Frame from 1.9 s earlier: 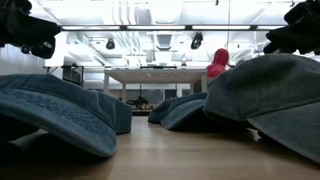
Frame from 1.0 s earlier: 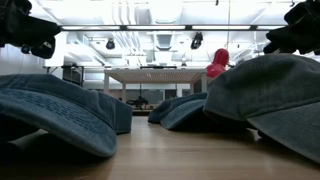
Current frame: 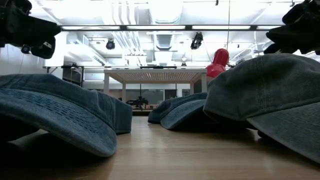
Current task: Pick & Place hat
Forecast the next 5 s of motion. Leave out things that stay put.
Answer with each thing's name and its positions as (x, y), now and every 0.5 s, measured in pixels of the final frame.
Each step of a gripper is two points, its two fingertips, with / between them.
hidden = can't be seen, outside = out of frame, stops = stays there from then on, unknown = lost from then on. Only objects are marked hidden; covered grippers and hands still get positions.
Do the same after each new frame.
blue denim cap: (196, 112) (196, 112) (196, 112) (196, 112) (196, 112) (196, 112) (196, 112) (196, 113) (197, 109) (198, 88) (206, 31)
robot's right gripper: (269, 33)/(267, 34) (256, 16)/(256, 18) outside (228, 24)/(228, 26) (268, 16)/(268, 18) (222, 49)/(225, 54) (190, 79)/(203, 86) (188, 112)/(210, 114) (199, 132)/(210, 132) (198, 87)/(198, 87) (204, 19)/(204, 19)

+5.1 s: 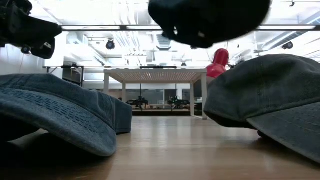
blue denim cap: (209, 18) (183, 15) (182, 31) (180, 48) (181, 56) (182, 58) (183, 60) (181, 62) stops
robot's right gripper: (200, 8)/(200, 9) (184, 7)/(184, 8) (179, 33)/(179, 33) (180, 47)/(180, 47) (183, 54)/(183, 54) (184, 57)/(184, 57) (182, 57)/(186, 57) (182, 51)/(189, 52) (186, 30)/(191, 33) (204, 5)/(207, 8) outside

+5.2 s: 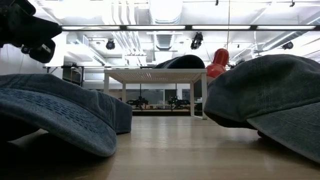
dark blue cap: hidden hidden hidden hidden hidden hidden hidden (291, 11) (255, 7) (208, 6) (186, 18)
robot's right gripper: outside outside outside outside outside outside outside outside outside outside (183, 14)/(183, 14)

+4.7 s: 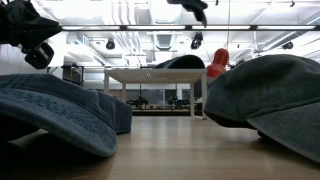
dark blue cap: (190, 6) (183, 27) (177, 45) (175, 56) stops
robot's left gripper: (59, 31)/(56, 27) (59, 31)/(56, 27) (59, 31)/(56, 27) (59, 32)/(56, 28) (59, 32)/(56, 28) (59, 32)/(56, 28) (59, 32)/(56, 28) (59, 32)/(56, 28) (56, 21)/(53, 16) outside outside
robot's right gripper: (191, 3)/(191, 3) (181, 23)/(181, 24) (180, 44)/(180, 44) (180, 54)/(181, 54) (180, 54)/(185, 55) (181, 44)/(186, 46) (189, 4)/(194, 7) outside outside outside outside

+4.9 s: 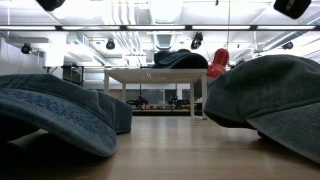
robot's left gripper: outside outside outside outside outside outside (51, 3)/outside (46, 32)/(58, 29) (51, 23)/(64, 18) (8, 20)/(63, 5) (18, 31)/(73, 21)
robot's right gripper: outside outside outside (261, 15)/(261, 15) stops

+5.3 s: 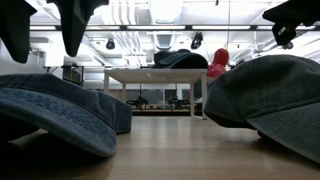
blue denim cap: (59, 113) (69, 113) (78, 114) (92, 105) (114, 82) (135, 60) (149, 38) (159, 18) (169, 9) (176, 18) (177, 24)
robot's left gripper: (24, 50)/(73, 44) (5, 113)/(55, 110) (49, 173)/(85, 161) (89, 158)/(91, 157) (101, 89)/(102, 89) (132, 42)/(133, 42) (156, 4)/(157, 3) outside outside (175, 12)/(176, 12) (177, 10)/(177, 10)
robot's right gripper: (264, 15)/(263, 16) (264, 15)/(263, 16) (264, 16)/(263, 16) (263, 16)/(263, 16) (264, 16)/(263, 17) (264, 16)/(263, 17) (264, 16)/(263, 17) (264, 17)/(263, 18) (264, 19)/(263, 19) (275, 8)/(274, 9) (274, 8)/(274, 9)

